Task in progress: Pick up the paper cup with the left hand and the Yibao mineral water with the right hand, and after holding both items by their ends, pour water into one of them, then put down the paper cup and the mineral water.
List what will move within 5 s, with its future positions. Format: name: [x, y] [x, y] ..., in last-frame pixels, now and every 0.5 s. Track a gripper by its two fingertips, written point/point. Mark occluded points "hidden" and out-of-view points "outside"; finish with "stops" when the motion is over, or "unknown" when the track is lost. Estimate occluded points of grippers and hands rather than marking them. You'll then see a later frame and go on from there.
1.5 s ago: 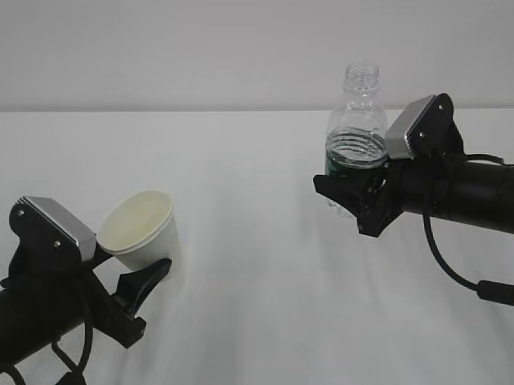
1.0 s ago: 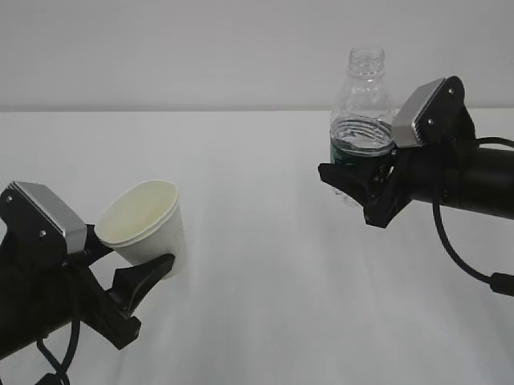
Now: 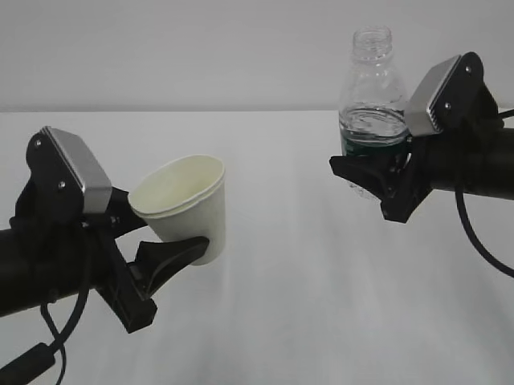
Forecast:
white paper cup: [183, 209] [204, 208] [225, 207] [245, 214] [264, 225] [275, 231] [296, 236] [308, 237] [310, 238] [311, 243] [312, 245]
clear water bottle with green label: [373, 115] [377, 117] [381, 118] [381, 121] [379, 124] [377, 126] [375, 124] [374, 109] [374, 89] [373, 94] [373, 102]
robot's left gripper: [176, 206]/[201, 234] [212, 201]/[233, 236] [223, 199]/[241, 237] [235, 217]/[252, 254] [260, 217]/[277, 253] [265, 220]/[280, 259] [286, 226]/[300, 270] [299, 225]/[313, 269] [301, 225]/[315, 269] [302, 232]/[315, 277] [302, 233]/[315, 278]
robot's right gripper: [332, 163]/[352, 134] [342, 160]/[361, 128] [348, 168]/[364, 133] [348, 175]/[363, 139] [348, 181]/[362, 143] [349, 180]/[360, 140] [350, 175]/[359, 134] [348, 152]/[358, 110] [348, 137]/[357, 92] stops

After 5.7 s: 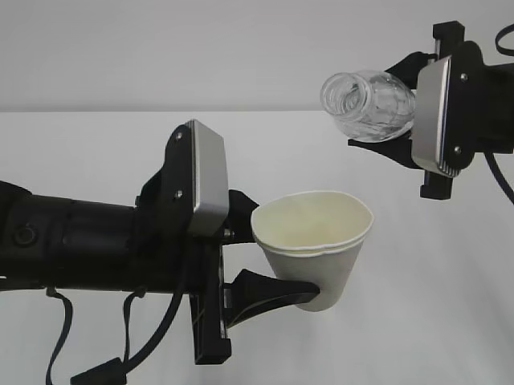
white paper cup: [312, 246] [312, 246] [312, 246] [313, 247] [314, 247] [317, 251] [322, 257] [322, 260] [323, 269] stops
clear water bottle with green label: [373, 105] [372, 105] [372, 112] [374, 123] [375, 130] [376, 134] [375, 135] [367, 139] [357, 145] [357, 144] [357, 140]
robot's left gripper: [302, 233]/[315, 278] [302, 233]/[315, 278] [303, 234]/[315, 277] [303, 234]/[315, 277] [303, 235]/[316, 278] [306, 240]/[317, 285] [312, 243]/[322, 289] [312, 244]/[322, 289] [314, 261]/[322, 308] [315, 257]/[323, 303] [315, 255]/[324, 300]
robot's right gripper: [350, 138]/[354, 91] [347, 137]/[350, 90] [349, 139]/[350, 92] [353, 141]/[350, 95] [354, 140]/[349, 95] [355, 140]/[348, 96] [352, 140]/[345, 95] [335, 145]/[327, 100] [332, 147]/[324, 101] [332, 142]/[324, 97] [333, 138]/[324, 94]

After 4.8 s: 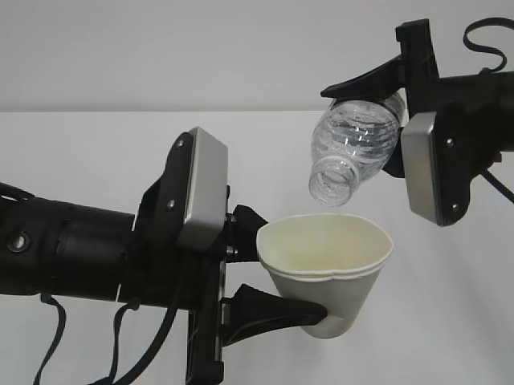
robot's left gripper: [315, 256]/[323, 301] [314, 255]/[323, 300] [311, 253]/[321, 297] [311, 252]/[320, 296] [307, 251]/[318, 293] stops
robot's right gripper: [332, 139]/[324, 94] [333, 134]/[324, 89] [333, 133]/[324, 89] [333, 132]/[324, 88] [333, 132]/[324, 88] [333, 130]/[324, 86] [333, 129]/[325, 85] stops

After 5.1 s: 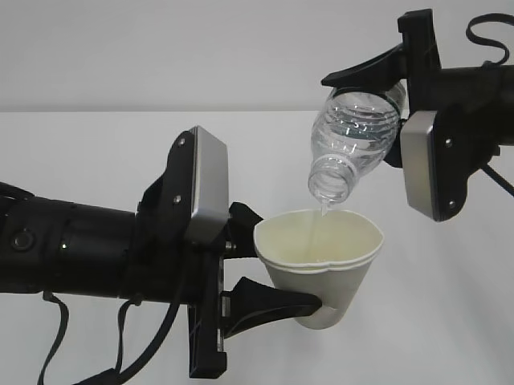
white paper cup: [318, 263] [318, 263] [318, 262] [318, 261] [316, 257] [314, 254] [314, 252] [313, 250] [314, 251] stops
robot's left gripper: [307, 250]/[318, 292] [307, 250]/[318, 292] [307, 248]/[318, 290] [307, 248]/[318, 290] [304, 245]/[315, 285] [303, 238]/[315, 277] [303, 237]/[315, 276] [303, 237]/[315, 276] [303, 237]/[315, 276] [303, 243]/[315, 283] [303, 243]/[315, 283]

